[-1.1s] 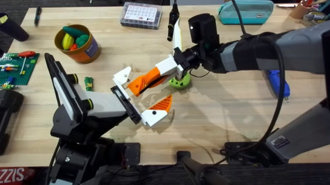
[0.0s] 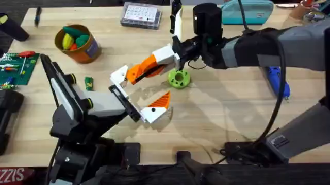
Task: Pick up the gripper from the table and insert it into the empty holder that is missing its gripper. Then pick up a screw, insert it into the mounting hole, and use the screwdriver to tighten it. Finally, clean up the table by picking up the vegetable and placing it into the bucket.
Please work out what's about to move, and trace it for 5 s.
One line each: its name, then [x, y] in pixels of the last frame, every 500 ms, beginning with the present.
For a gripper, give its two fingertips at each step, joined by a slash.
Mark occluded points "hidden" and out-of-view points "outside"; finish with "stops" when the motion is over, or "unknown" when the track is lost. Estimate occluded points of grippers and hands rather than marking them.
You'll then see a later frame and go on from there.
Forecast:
orange ribbed gripper finger: [137, 72] [131, 72] stops
left gripper: [127, 66]/[170, 91] [121, 64]/[165, 85] stops
right gripper: [137, 72]/[141, 77] [130, 72]/[135, 78] [130, 71]/[135, 77] [127, 72]/[132, 77] [125, 72]/[130, 78] stops

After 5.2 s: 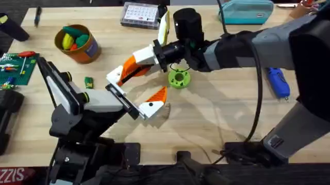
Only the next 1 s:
orange ribbed gripper finger: [129, 72] [133, 73] [137, 75]
left gripper: [123, 66]/[166, 86] [146, 67]/[169, 90] [151, 70]/[172, 97]
right gripper: [123, 70]/[128, 77] [126, 67]/[131, 77] [125, 61]/[135, 80]

